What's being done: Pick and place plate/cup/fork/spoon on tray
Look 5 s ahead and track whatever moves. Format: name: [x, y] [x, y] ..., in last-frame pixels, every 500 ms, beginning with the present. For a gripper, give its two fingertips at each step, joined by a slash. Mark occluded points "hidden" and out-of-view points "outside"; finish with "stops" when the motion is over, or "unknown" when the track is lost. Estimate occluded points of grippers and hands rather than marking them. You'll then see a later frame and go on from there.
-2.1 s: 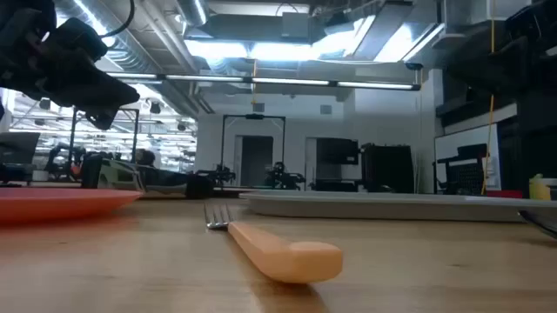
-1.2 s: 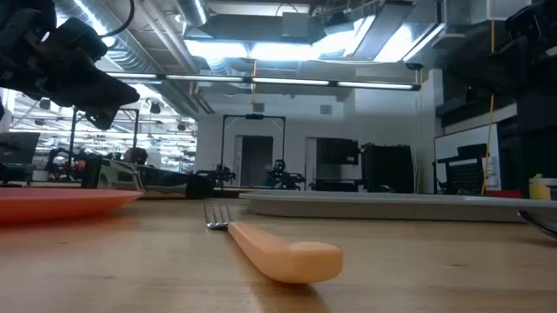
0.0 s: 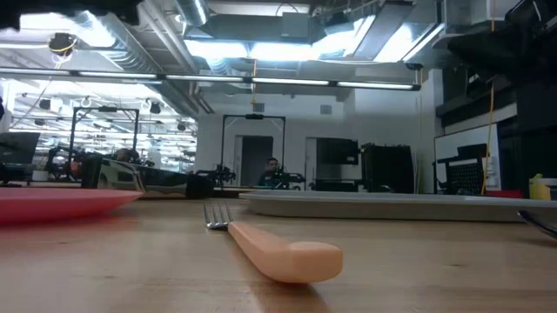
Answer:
red plastic plate: [50, 204] [50, 204] [50, 204] [50, 204] [50, 204] [50, 204] [50, 204] [50, 204] [50, 201] [50, 195] [94, 124]
robot's left gripper: outside outside outside outside outside outside outside outside outside outside [103, 53]/[103, 52]
robot's right gripper: [454, 43]/[451, 46] [455, 43]/[452, 45] [454, 45]/[451, 49] [454, 46]/[451, 49] [453, 69]/[450, 73] [458, 67]/[455, 71] [472, 63]/[468, 67] stops

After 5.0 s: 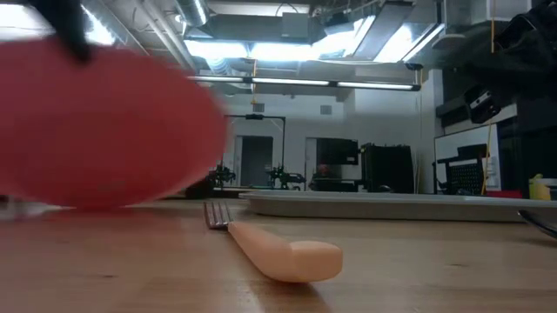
red plastic plate: [94, 124] [249, 119] [342, 153] [379, 178] [376, 197] stops
robot's left gripper: [103, 53]/[103, 52] [261, 63]/[261, 63] [346, 131]/[346, 131] [363, 160]/[363, 162] [368, 143]/[368, 148] [247, 100]/[245, 104] [161, 90]/[157, 93] [166, 118]/[164, 120] [167, 118]/[165, 119] [141, 106]/[136, 107] [146, 133]/[141, 135]
robot's right gripper: [472, 66]/[468, 70] [472, 66]/[468, 70] [479, 28]/[474, 32] [485, 13]/[479, 17] [490, 11]/[484, 15] outside outside outside outside outside outside

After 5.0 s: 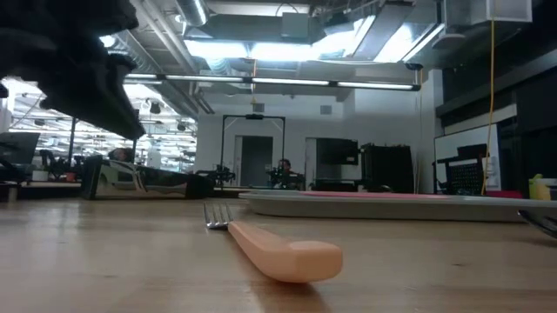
fork with orange handle: [277, 250] [277, 250] [277, 250] [277, 250] [277, 250] [277, 250] [277, 250] [277, 250] [341, 244] [472, 233] [475, 231]
robot's left gripper: [146, 133]/[141, 135] [168, 125]/[163, 124] [153, 143]/[147, 141] [161, 90]/[159, 88] [158, 133]/[158, 133] [152, 179]/[152, 179] [180, 236]/[180, 236] [220, 231]/[220, 231] [249, 245]/[249, 245] [353, 181]/[353, 181] [137, 116]/[137, 116]

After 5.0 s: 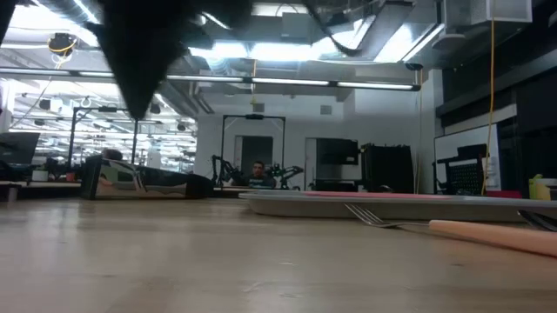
robot's left gripper: [137, 116]/[137, 116] [133, 97]/[133, 97] [153, 106]/[153, 106] [143, 95]/[143, 95] stops

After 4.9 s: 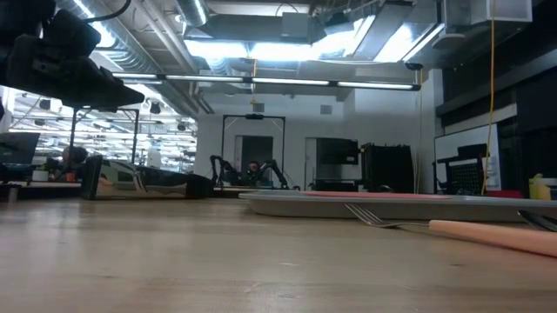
robot's right gripper: outside outside outside outside outside [424, 84]/[424, 84] [443, 135]/[443, 135] [457, 170]/[457, 170] [459, 170]/[462, 169] [449, 135]/[452, 135] [470, 89]/[474, 91]

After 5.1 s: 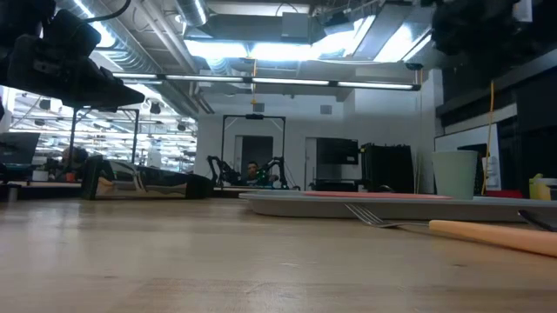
robot's right gripper: [483, 89]/[487, 91] [494, 0]/[493, 14] outside [523, 100]/[528, 106] [473, 152]/[478, 154] [504, 144]/[508, 149] [431, 114]/[444, 129] [460, 166]/[477, 169] [462, 208]/[476, 209] [457, 227]/[471, 226] [469, 256]/[480, 252]

